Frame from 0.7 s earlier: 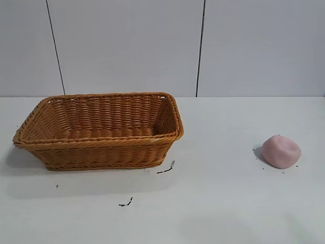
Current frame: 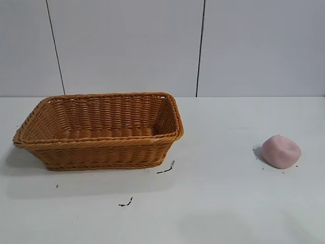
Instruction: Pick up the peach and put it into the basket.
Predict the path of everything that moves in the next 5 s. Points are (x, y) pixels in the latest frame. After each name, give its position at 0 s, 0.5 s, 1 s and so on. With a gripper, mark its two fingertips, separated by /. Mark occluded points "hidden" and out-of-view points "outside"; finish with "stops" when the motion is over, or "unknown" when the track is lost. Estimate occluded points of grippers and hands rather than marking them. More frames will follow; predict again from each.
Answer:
pink peach: (281, 151) (281, 151) (281, 151) (281, 151) (281, 151) (282, 148) (284, 97) (237, 72) (157, 88) (124, 119) (121, 135)
black robot gripper: outside outside (291, 98)/(324, 96) (270, 133)/(312, 131) (256, 155)/(304, 154) (267, 152)/(296, 148) (277, 101)/(293, 94) (231, 77)/(246, 69) (152, 94)/(165, 86) (113, 120)/(139, 108) (103, 106)/(144, 94)

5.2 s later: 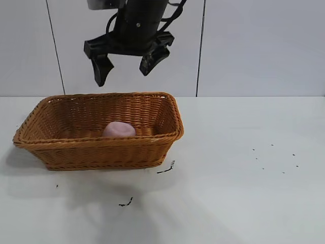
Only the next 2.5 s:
black robot gripper: (100, 86)/(145, 76) (154, 78)/(201, 70) (209, 69)/(256, 65) (263, 60)/(311, 59) outside outside

